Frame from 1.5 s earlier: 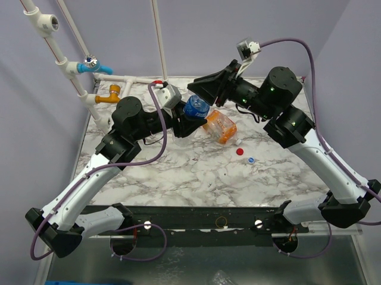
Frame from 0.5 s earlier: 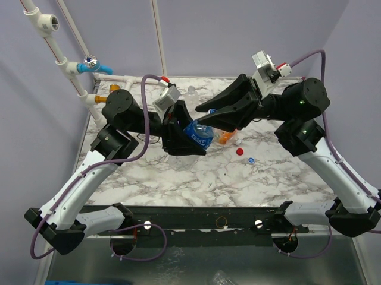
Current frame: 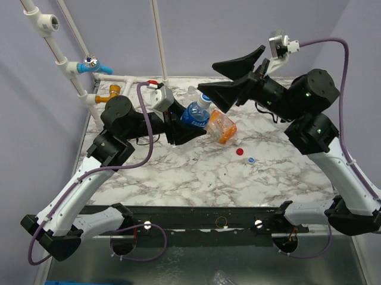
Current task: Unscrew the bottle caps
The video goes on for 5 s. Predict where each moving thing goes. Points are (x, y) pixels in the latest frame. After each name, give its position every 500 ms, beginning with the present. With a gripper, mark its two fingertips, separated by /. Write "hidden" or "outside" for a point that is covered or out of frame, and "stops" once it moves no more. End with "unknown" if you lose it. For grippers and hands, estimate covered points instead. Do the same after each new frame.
clear bottle with blue label: (190, 122) (190, 118) (190, 113) (190, 121) (190, 134) (190, 121) (188, 113) (186, 107) (187, 124) (189, 141) (188, 129)
robot's left gripper: (204, 119)/(206, 130) (199, 108)/(204, 118) (197, 106)/(204, 115) (208, 121)/(210, 131) (207, 142)/(202, 153) (204, 115)/(205, 127) (196, 99)/(202, 110) (196, 100)/(202, 109) (205, 120)/(206, 131) (204, 147)/(200, 158) (198, 120)/(200, 133)
robot's right gripper: (199, 83)/(212, 65) (188, 79)/(200, 73) (189, 80)/(193, 78) (194, 97)/(196, 91) (201, 126)/(198, 116) (199, 94)/(206, 70) (191, 82)/(201, 72) (186, 79)/(190, 75) (192, 106)/(193, 99) (198, 142)/(191, 128) (209, 108)/(217, 80)

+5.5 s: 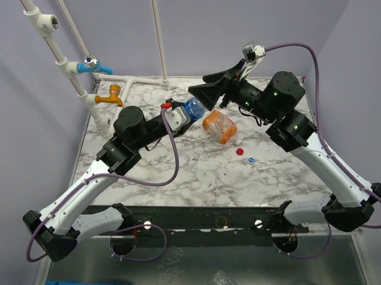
clear bottle with blue label: (188, 113) (187, 110) (186, 108) (189, 123) (192, 140) (190, 121) (187, 109) stops
robot's left gripper: (193, 105)/(200, 116) (190, 100)/(198, 110) (190, 99)/(198, 109) (205, 111)/(209, 122) (210, 139)/(207, 152) (197, 106)/(203, 118) (194, 98)/(201, 109) stops
robot's right gripper: (189, 88)/(202, 78) (193, 80)/(203, 75) (190, 80)/(195, 78) (192, 89)/(194, 84) (201, 128)/(196, 104) (206, 84)/(219, 64) (193, 81)/(208, 70) (190, 82)/(200, 74) (190, 79)/(195, 76) stops

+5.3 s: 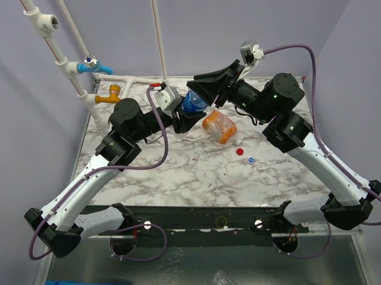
clear bottle with blue label: (190, 110) (192, 128) (192, 124) (190, 114) (189, 108) (186, 104) (186, 105) (186, 106) (186, 107) stops
robot's left gripper: (200, 102)/(206, 113) (209, 123)/(209, 136) (209, 137)/(206, 150) (200, 110)/(205, 123) (193, 96)/(200, 108) (192, 94)/(200, 104) (192, 94)/(200, 104) (190, 91)/(207, 112) (198, 93)/(207, 106) stops
robot's right gripper: (189, 81)/(194, 77) (191, 111)/(189, 101) (200, 130)/(189, 103) (206, 80)/(218, 55) (196, 76)/(209, 64) (186, 74)/(198, 65) (184, 74)/(193, 67) (185, 73)/(190, 69) (184, 78)/(189, 73) (183, 74)/(193, 66) (183, 73)/(190, 68)

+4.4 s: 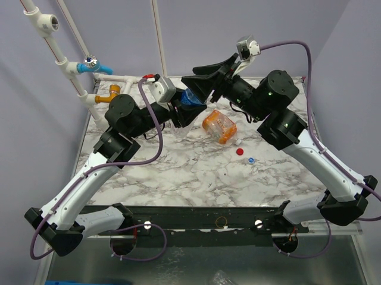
clear bottle with blue label: (188, 107) (188, 107) (189, 108) (190, 114) (190, 123) (189, 124) (187, 116) (187, 108) (187, 108) (187, 111) (187, 117)
robot's left gripper: (199, 94)/(206, 104) (199, 94)/(206, 104) (198, 94)/(205, 104) (202, 99)/(208, 110) (206, 114)/(206, 127) (206, 127)/(203, 141) (201, 101)/(206, 113) (199, 92)/(205, 103) (199, 92)/(206, 103) (205, 114)/(205, 128) (205, 125)/(203, 140)
robot's right gripper: (183, 77)/(193, 69) (183, 72)/(191, 67) (183, 74)/(188, 70) (185, 81)/(189, 75) (189, 104)/(187, 95) (193, 121)/(188, 112) (191, 86)/(198, 63) (183, 79)/(190, 69) (186, 77)/(189, 72) (192, 112)/(188, 102) (199, 123)/(186, 90)

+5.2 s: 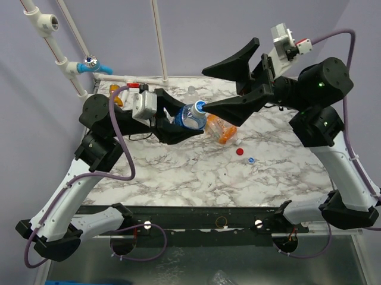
clear bottle with blue label: (187, 119) (185, 103) (183, 92) (181, 89) (183, 91) (187, 101) (191, 120) (188, 128) (186, 120) (185, 104) (184, 97)
robot's left gripper: (202, 112)/(204, 128) (195, 91)/(202, 104) (189, 79)/(198, 90) (186, 76)/(196, 86) (186, 76)/(196, 85) (197, 82)/(205, 93) (209, 128)/(206, 142) (207, 133)/(203, 148) (201, 106)/(204, 121) (195, 88)/(202, 101) (193, 84)/(201, 97)
robot's right gripper: (203, 104)/(202, 71) (199, 86)/(207, 63) (186, 69)/(196, 60) (180, 64)/(187, 59) (183, 63)/(188, 60) (188, 73)/(191, 68) (202, 128)/(197, 118) (206, 139)/(196, 113) (210, 131)/(206, 93) (199, 94)/(211, 67) (193, 84)/(202, 65)

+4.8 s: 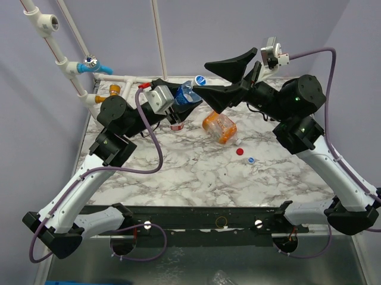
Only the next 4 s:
clear bottle with blue label: (185, 97) (184, 97) (183, 97) (188, 107) (188, 120) (186, 134) (188, 129) (189, 120) (190, 116)
robot's left gripper: (194, 86)/(202, 98) (193, 84)/(201, 96) (192, 83)/(201, 95) (198, 89)/(205, 102) (206, 126)/(203, 142) (204, 134)/(199, 151) (206, 114)/(206, 129) (204, 105)/(207, 119) (206, 107)/(208, 121)
robot's right gripper: (194, 86)/(204, 64) (193, 79)/(200, 67) (192, 75)/(194, 71) (195, 85)/(197, 78) (207, 127)/(204, 119) (207, 127)/(203, 113) (201, 120)/(198, 87) (192, 100)/(192, 84) (193, 97)/(193, 89)

